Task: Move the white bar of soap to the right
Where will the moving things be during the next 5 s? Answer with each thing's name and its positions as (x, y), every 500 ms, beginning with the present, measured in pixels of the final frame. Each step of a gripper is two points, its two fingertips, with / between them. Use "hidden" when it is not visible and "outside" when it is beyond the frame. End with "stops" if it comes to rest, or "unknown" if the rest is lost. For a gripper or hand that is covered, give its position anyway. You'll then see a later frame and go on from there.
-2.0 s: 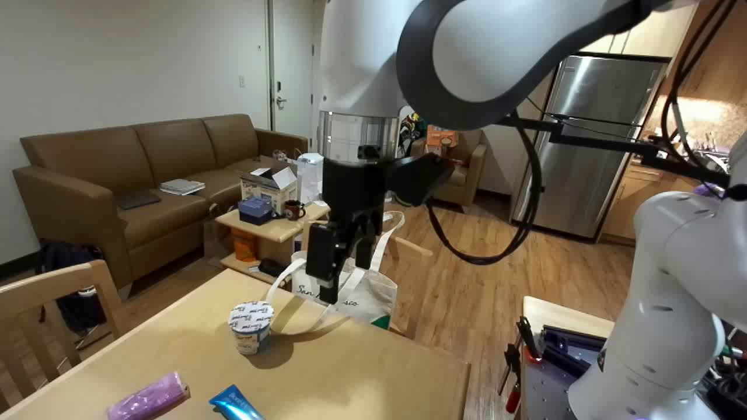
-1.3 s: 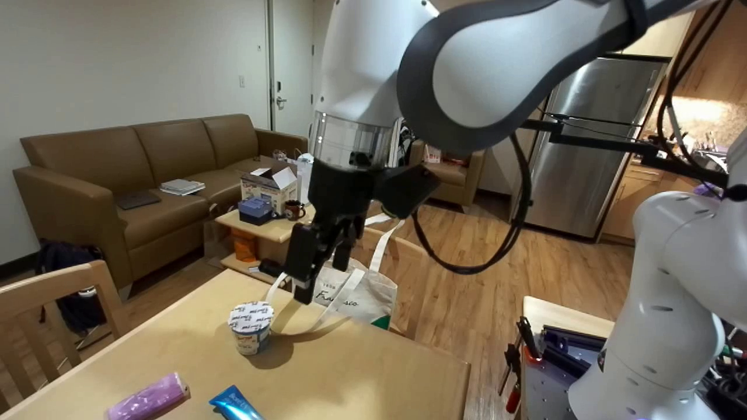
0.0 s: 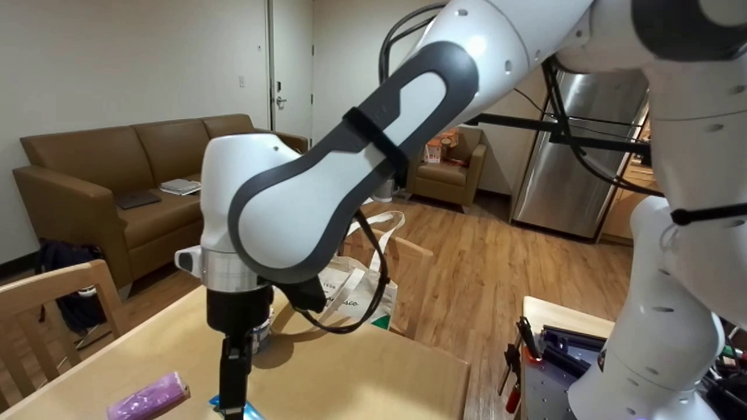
gripper: (244, 373)/outside outside outside outside outside outside outside outside outside outside (241, 419)/outside

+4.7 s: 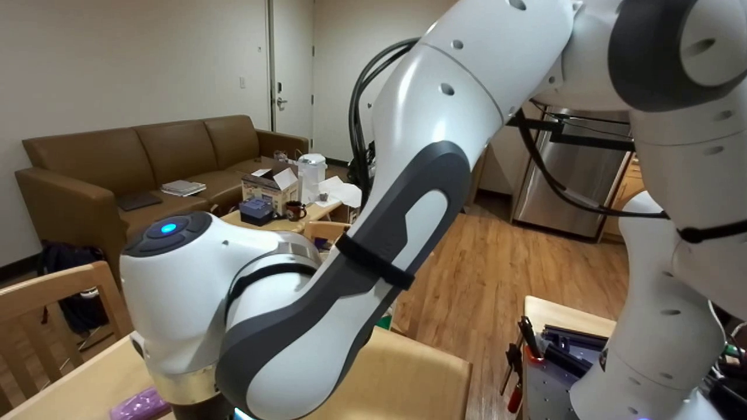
small white soap bar: hidden (264, 413) (295, 404) (327, 394) hidden hidden (387, 400) (391, 393) stops
gripper: outside (264, 394)/outside (336, 380)/(324, 404) (355, 378)/(342, 401) (388, 370)/(378, 393) (403, 373)/(395, 396) (394, 379)/(387, 401) (396, 382)/(387, 402) (392, 382)/(387, 403) (393, 383)/(383, 417) (399, 372)/(386, 410)

